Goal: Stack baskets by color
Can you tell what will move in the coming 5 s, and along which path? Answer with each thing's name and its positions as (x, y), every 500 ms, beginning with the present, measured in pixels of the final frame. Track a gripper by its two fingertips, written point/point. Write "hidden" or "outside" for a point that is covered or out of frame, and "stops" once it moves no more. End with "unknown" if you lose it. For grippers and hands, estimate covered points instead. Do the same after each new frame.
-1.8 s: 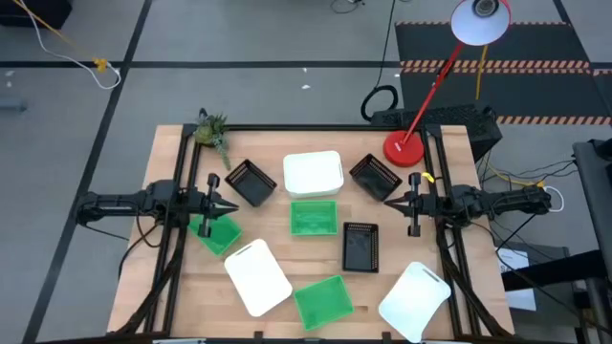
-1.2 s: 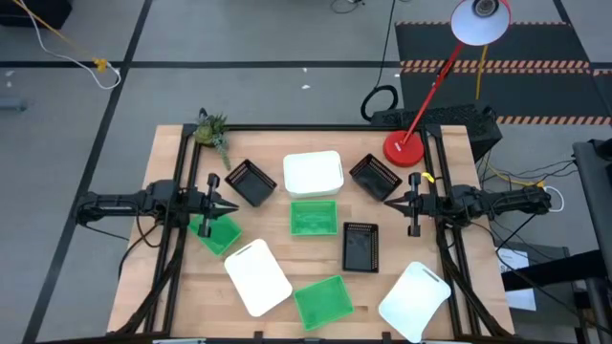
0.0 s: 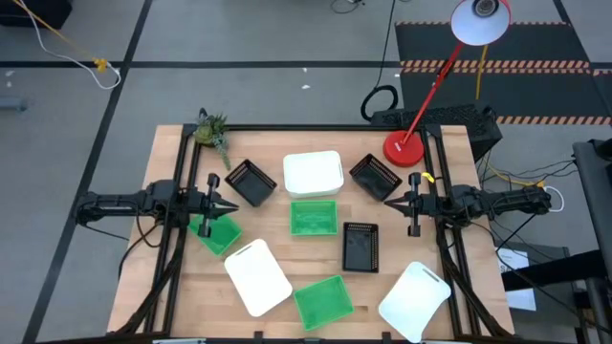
robot's left gripper: (239, 208)/(238, 210) (239, 208)/(238, 210) (239, 208)/(238, 210) (239, 208)/(238, 210) (239, 208)/(238, 210) (238, 207)/(238, 209) (234, 203)/(234, 203) (222, 182)/(222, 183) (236, 173)/(236, 175) (238, 171)/(238, 172) (243, 185)/(243, 187)
robot's right gripper: (384, 205)/(384, 205) (384, 205)/(384, 205) (384, 205)/(384, 205) (384, 205)/(384, 205) (384, 205)/(384, 205) (384, 205)/(384, 205) (384, 204)/(384, 204) (385, 204)/(385, 204) (387, 197)/(387, 197) (401, 176)/(401, 176) (377, 183)/(377, 183)

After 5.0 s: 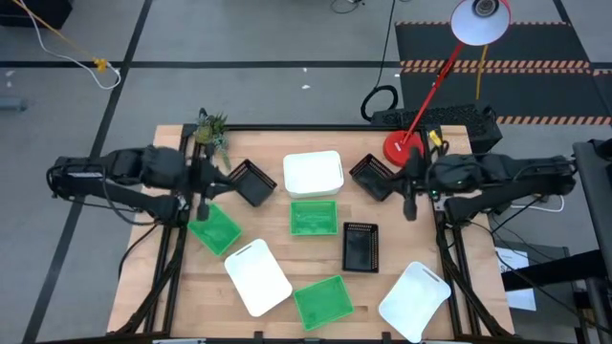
green plastic basket: (214, 229) (214, 229) (214, 229) (214, 229) (214, 229) (218, 220) (222, 211) (233, 201) (259, 191) (287, 189) (300, 191)
robot's left gripper: (243, 185)/(243, 187) (230, 208)/(229, 215) (221, 219)/(218, 230) (215, 234)/(213, 245) (208, 238)/(203, 252) (207, 242)/(206, 246) (208, 226)/(208, 227) (233, 214)/(233, 215) (259, 210)/(259, 210) (287, 204)/(287, 204) (300, 206)/(300, 208)
robot's right gripper: (377, 183)/(377, 183) (363, 189)/(363, 189) (360, 195)/(360, 195) (359, 195)/(359, 195) (360, 196)/(360, 196) (359, 200)/(359, 200) (358, 199)/(358, 199) (359, 199)/(359, 199) (361, 200)/(361, 200) (368, 200)/(368, 200) (371, 200)/(371, 200)

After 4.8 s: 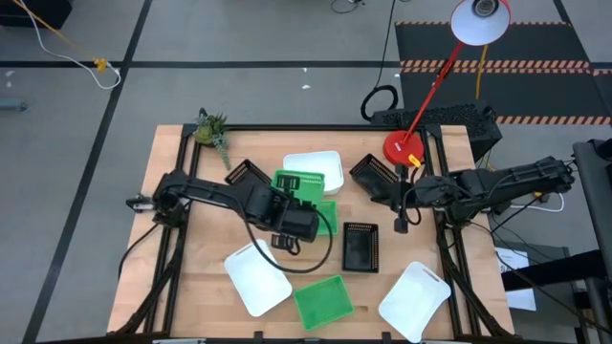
green plastic basket: (298, 191) (304, 194) (310, 202) (314, 207) (315, 211) (315, 212) (313, 217) stops
robot's left gripper: (296, 207)/(296, 208) (303, 208)/(303, 210) (313, 216)/(313, 217) (316, 220)/(317, 221) (317, 225)/(318, 226) (317, 225)/(317, 226) (316, 224)/(316, 228) (317, 224)/(317, 228) (317, 221)/(317, 226) (315, 228)/(315, 232) (292, 213)/(293, 217)
robot's right gripper: (371, 200)/(371, 200) (372, 200)/(372, 200) (374, 200)/(374, 200) (376, 199)/(376, 199) (376, 199)/(376, 199) (376, 199)/(376, 199) (376, 199)/(376, 199) (376, 199)/(376, 199) (371, 209)/(371, 209) (371, 217)/(371, 217) (367, 216)/(367, 216)

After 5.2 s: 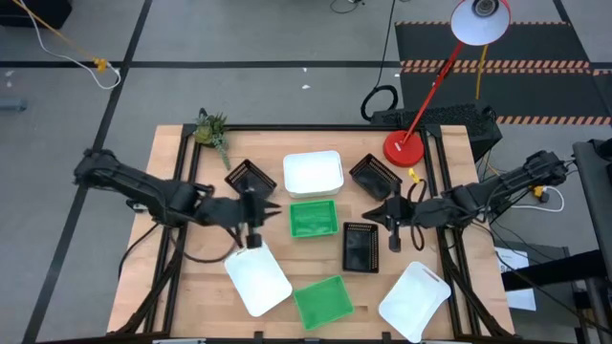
robot's left gripper: (281, 206)/(282, 211) (269, 208)/(269, 213) (268, 214)/(268, 219) stops
robot's right gripper: (362, 215)/(362, 215) (352, 207)/(353, 200) (366, 184)/(369, 178) (369, 188)/(371, 182) (375, 191)/(375, 185) (383, 199)/(382, 193) (386, 199)/(385, 193) (384, 197)/(382, 191) (383, 195)/(383, 194) stops

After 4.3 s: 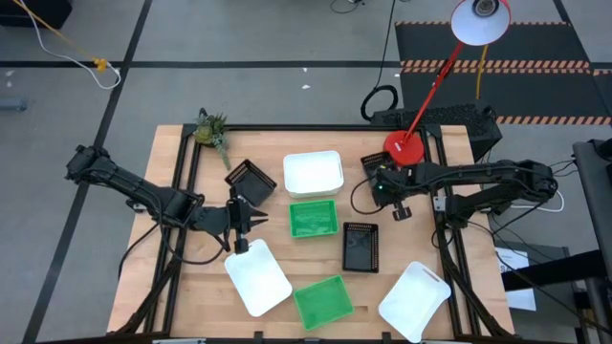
black plastic basket: (382, 176) (385, 180) (389, 184) (383, 197) (365, 229) (362, 241) (363, 243) (361, 244) stops
robot's right gripper: (382, 193)/(382, 193) (381, 195)/(381, 195) (380, 197)/(380, 197) (376, 211)/(377, 211) (363, 250)/(363, 250) (357, 264)/(357, 264) (358, 260)/(358, 260) (356, 262)/(356, 261) (353, 262)/(353, 262) (351, 267)/(352, 262) (354, 274)/(354, 267)

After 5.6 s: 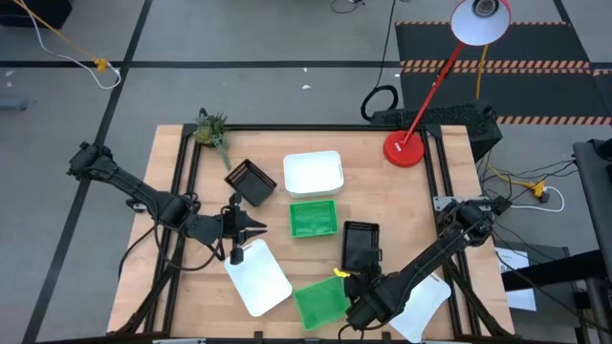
white plastic basket: (258, 277) (258, 277) (258, 277) (258, 277) (258, 277) (255, 278) (241, 283) (228, 289) (238, 269) (260, 250) (267, 244)
robot's left gripper: (267, 226)/(267, 231) (267, 226)/(267, 231) (268, 230)/(268, 235) (269, 280)/(269, 285) (249, 284)/(250, 288) (226, 270)/(233, 279) (228, 264)/(237, 272) (229, 258)/(229, 259) (245, 228)/(245, 228) (271, 212)/(271, 212) (274, 208)/(274, 208)
robot's right gripper: (365, 275)/(365, 272) (367, 275)/(367, 273) (367, 272)/(368, 269) (373, 271)/(373, 268) (373, 275)/(373, 272) (359, 275)/(358, 272) (357, 276)/(357, 273) (349, 278)/(348, 275) (312, 278)/(311, 275) (291, 270)/(290, 265) (286, 263)/(284, 253)

